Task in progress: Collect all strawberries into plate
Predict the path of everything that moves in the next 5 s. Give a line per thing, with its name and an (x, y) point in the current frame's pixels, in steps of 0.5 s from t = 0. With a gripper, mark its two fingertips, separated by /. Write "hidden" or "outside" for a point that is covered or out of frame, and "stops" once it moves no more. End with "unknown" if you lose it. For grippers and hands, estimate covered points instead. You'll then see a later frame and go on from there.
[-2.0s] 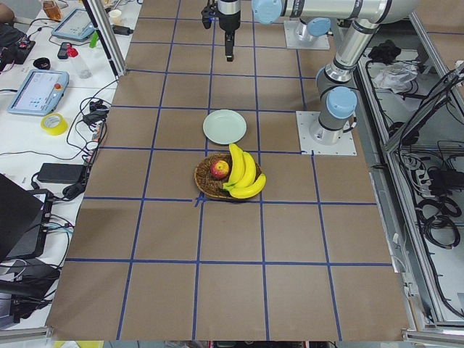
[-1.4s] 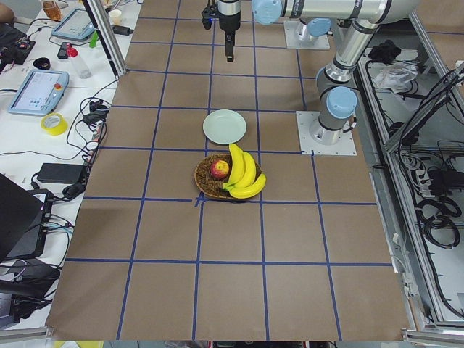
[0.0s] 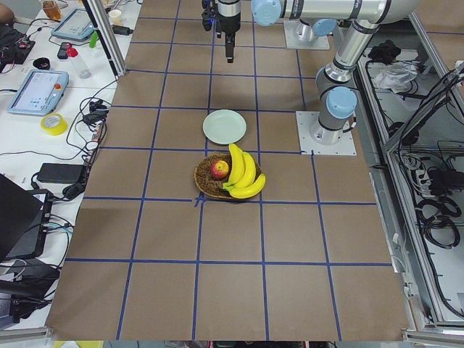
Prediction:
robot's right gripper: (219, 39)/(223, 29) (229, 57)/(234, 48) (229, 61)/(235, 53) (230, 61)/(233, 56) (226, 59)/(228, 56) (222, 69)/(223, 66) (226, 90)/(227, 86) (230, 93)/(231, 87) (225, 80)/(228, 70) (219, 42)/(222, 32) (226, 32)/(225, 22)

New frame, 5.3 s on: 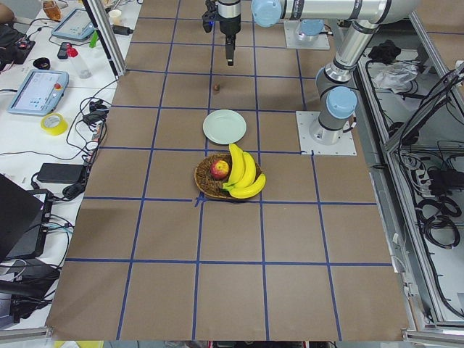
small red strawberry: hidden hidden hidden hidden hidden (227, 71) (229, 74) (232, 80) stops
robot's right gripper: (227, 34)/(225, 25) (228, 36)/(226, 28) (230, 39)/(228, 31) (227, 34)/(226, 31) (220, 36)/(221, 33) (224, 61)/(225, 58) (231, 82)/(232, 79) (233, 86)/(235, 81) (227, 65)/(232, 55) (222, 28)/(225, 18) (228, 28)/(230, 19)

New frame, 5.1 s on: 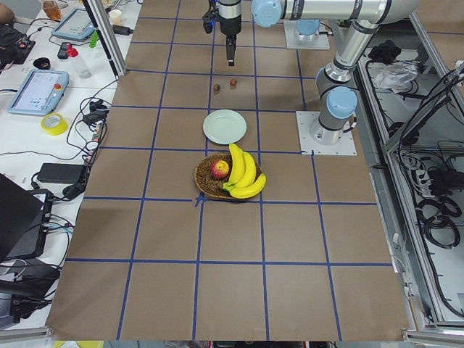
robot's right gripper: (228, 29)/(231, 21) (229, 32)/(231, 23) (229, 32)/(230, 28) (227, 28)/(227, 25) (220, 32)/(221, 29) (219, 62)/(222, 59) (227, 83)/(229, 79) (228, 90)/(230, 87) (227, 88)/(233, 81) (223, 56)/(229, 47) (216, 20)/(219, 11)

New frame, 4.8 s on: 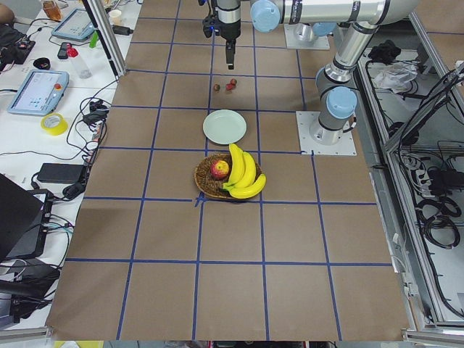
small red strawberry: (217, 88) (217, 88) (217, 88) (217, 88) (217, 88) (217, 88) (217, 87) (216, 83) (216, 80) (216, 89) (217, 109)
robot's left gripper: (231, 70)/(232, 56) (230, 72)/(230, 57) (229, 72)/(228, 57) (225, 78)/(225, 63) (217, 83)/(218, 69) (213, 89)/(214, 74) (211, 93)/(212, 80) (214, 89)/(215, 86) (213, 84)/(213, 83) (204, 83)/(204, 82) (200, 112)/(201, 110)
robot's right gripper: (218, 35)/(222, 26) outside outside outside outside outside outside outside outside outside outside

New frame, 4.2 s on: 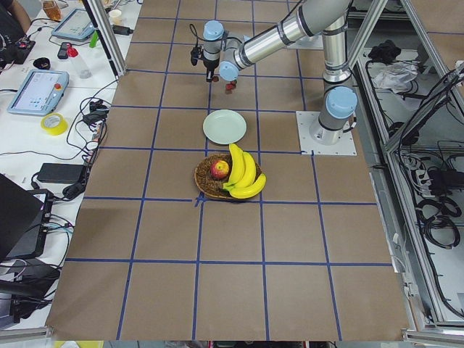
small red strawberry: (215, 78) (217, 98) (218, 118) (219, 129) (218, 131) (215, 131) (213, 131) stops
robot's left gripper: (209, 81)/(209, 79) (199, 94)/(200, 92) (206, 126)/(207, 124) (214, 131)/(214, 129) (211, 128)/(213, 118) (211, 112)/(214, 98) (219, 95)/(219, 80) (225, 93)/(226, 79) (228, 92)/(228, 86) (228, 95)/(228, 84) (225, 93)/(224, 81)

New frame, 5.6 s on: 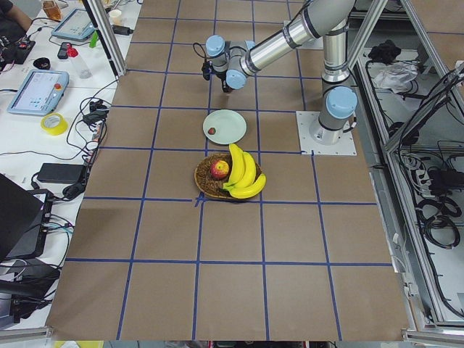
robot's left gripper: (228, 92)/(227, 81) (230, 91)/(229, 81) (230, 92)/(229, 82) (230, 91)/(230, 86) (226, 87)/(226, 86) (223, 84)/(223, 83) (225, 85)/(222, 74) (230, 87)/(224, 74) (234, 87)/(228, 76) (232, 84)/(230, 80) (224, 82)/(222, 78)

